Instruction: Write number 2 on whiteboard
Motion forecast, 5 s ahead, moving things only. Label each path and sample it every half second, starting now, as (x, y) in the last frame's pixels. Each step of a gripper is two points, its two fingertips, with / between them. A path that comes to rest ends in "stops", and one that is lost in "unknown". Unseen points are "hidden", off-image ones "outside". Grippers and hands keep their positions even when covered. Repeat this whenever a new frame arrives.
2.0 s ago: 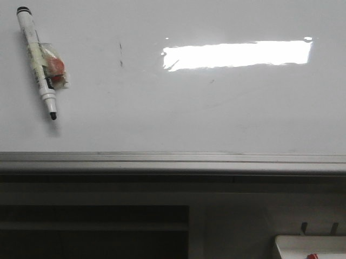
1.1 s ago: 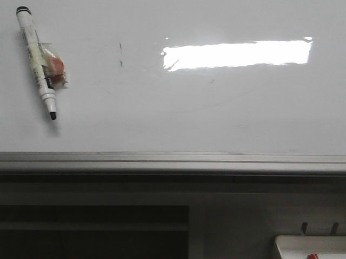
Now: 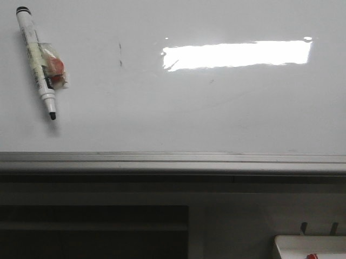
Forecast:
white marker with black tip and taped red magnet: (39, 65) (39, 65) (39, 65) (39, 65) (39, 65) (39, 65) (39, 65) (43, 62) (78, 78) (119, 98) (154, 108)
left gripper: outside outside outside outside (0, 30)/(19, 69) (13, 33)/(48, 76) (50, 59)/(68, 96) (61, 68)/(63, 99) (79, 87)/(82, 117) (101, 110)/(107, 139) (119, 128)/(127, 156)

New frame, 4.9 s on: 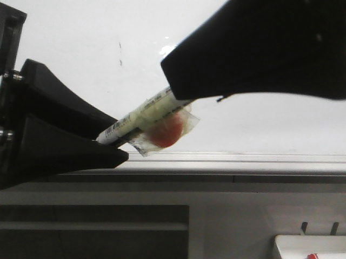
white marker with black tip and taped red magnet: (152, 115) (160, 79) (168, 43) (171, 13) (161, 6) (160, 12) (150, 55) (189, 79) (187, 90) (175, 97) (152, 96)
left gripper: (119, 128)/(127, 156) outside outside outside outside outside outside outside outside (95, 45)/(109, 80) (119, 77)/(134, 122)
right gripper: (171, 83)/(177, 85) outside outside outside outside outside outside (195, 58)/(202, 57) (197, 67)/(203, 67) (188, 71)/(194, 71) (164, 68)/(171, 69)

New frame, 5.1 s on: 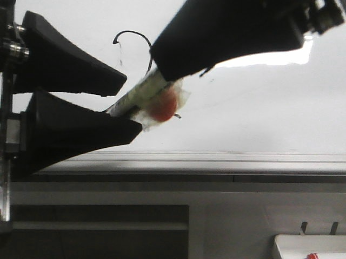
white marker with black tip and taped red magnet: (147, 96) (139, 105) (101, 42) (38, 71) (42, 73) stops
left gripper: (124, 84)/(139, 131) (125, 105)/(136, 130) (107, 55)/(106, 67) (43, 50)/(52, 88) (43, 52)/(53, 90) (43, 51)/(61, 87) outside outside outside outside outside
right gripper: (159, 67)/(167, 68) (142, 81)/(151, 80) outside outside outside outside outside outside outside outside outside

